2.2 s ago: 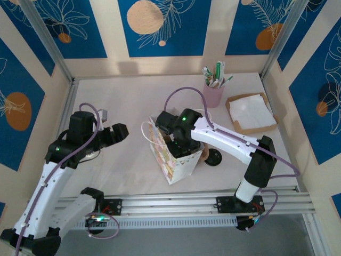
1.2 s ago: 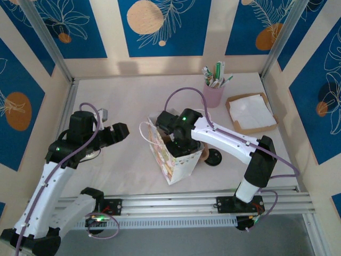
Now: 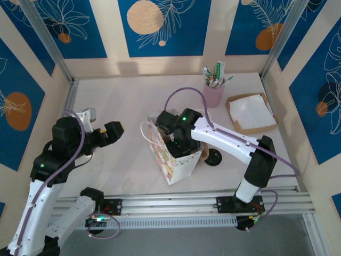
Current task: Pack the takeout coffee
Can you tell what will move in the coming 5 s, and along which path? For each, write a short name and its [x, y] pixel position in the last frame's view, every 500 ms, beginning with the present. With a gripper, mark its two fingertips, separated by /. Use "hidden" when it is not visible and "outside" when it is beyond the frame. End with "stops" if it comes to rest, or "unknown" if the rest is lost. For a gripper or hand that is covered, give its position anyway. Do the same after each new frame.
robot's left gripper: [106, 131]/[122, 125] [112, 130]/[128, 125] [120, 131]/[137, 129] [122, 132]/[139, 130] stops

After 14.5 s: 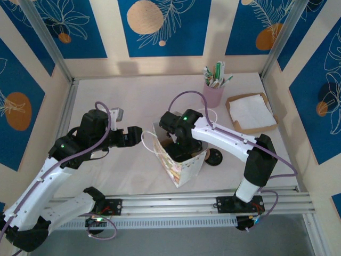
robot's left gripper: [125, 134]/[142, 133] [125, 134]/[142, 133] [125, 134]/[142, 133] [126, 133]/[143, 132] [125, 133]/[142, 132] [125, 133]/[141, 132] [124, 133]/[140, 132] [123, 130]/[138, 130] [135, 128]/[147, 128] [146, 132]/[149, 133] [147, 134]/[147, 134]
robot's right gripper: [172, 162]/[191, 153] [172, 161]/[191, 152] [171, 158]/[190, 149] [170, 157]/[190, 147] [170, 157]/[190, 147] [171, 155]/[190, 145] stops

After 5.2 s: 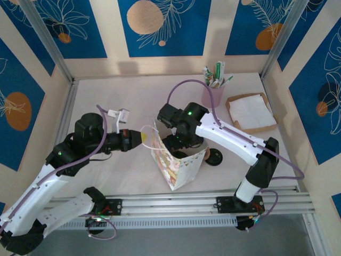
robot's left gripper: [146, 136]/[146, 136] [145, 141]/[145, 141] [144, 142]/[144, 142] [142, 141]/[146, 141] [138, 141]/[147, 141] [129, 131]/[142, 133] [114, 123]/[129, 126] [117, 114]/[134, 116] [125, 102]/[144, 100] [127, 98]/[141, 91] [138, 97]/[149, 89]
robot's right gripper: [170, 153]/[190, 144] [170, 152]/[190, 144] [168, 149]/[189, 140] [170, 146]/[187, 138] [172, 144]/[187, 137] [175, 140]/[187, 134] [192, 132]/[205, 127] [215, 124]/[230, 121] [222, 113]/[241, 115] [216, 113]/[235, 119] [220, 110]/[238, 118]

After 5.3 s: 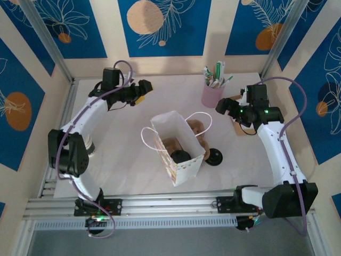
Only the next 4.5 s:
white wrapped straw: [218, 88] [218, 88] [218, 88] [218, 88] [218, 88] [218, 87] [217, 87] [216, 86] [205, 94] [180, 117]
robot's left gripper: [145, 98]/[154, 89] [158, 92]/[163, 87] [167, 93]/[170, 90] [167, 92]/[170, 90] [167, 92]/[170, 90] [166, 93]/[170, 90] [161, 89]/[165, 87] [148, 88]/[154, 87] [136, 103]/[148, 102] [135, 106]/[148, 105]
robot's right gripper: [220, 108]/[237, 116] [227, 93]/[237, 99] [229, 83]/[234, 86] [228, 81]/[231, 82] [226, 82]/[227, 82] [228, 78]/[228, 79] [240, 68]/[240, 68] [249, 70]/[250, 70] [225, 90]/[225, 90] [194, 107]/[194, 107]

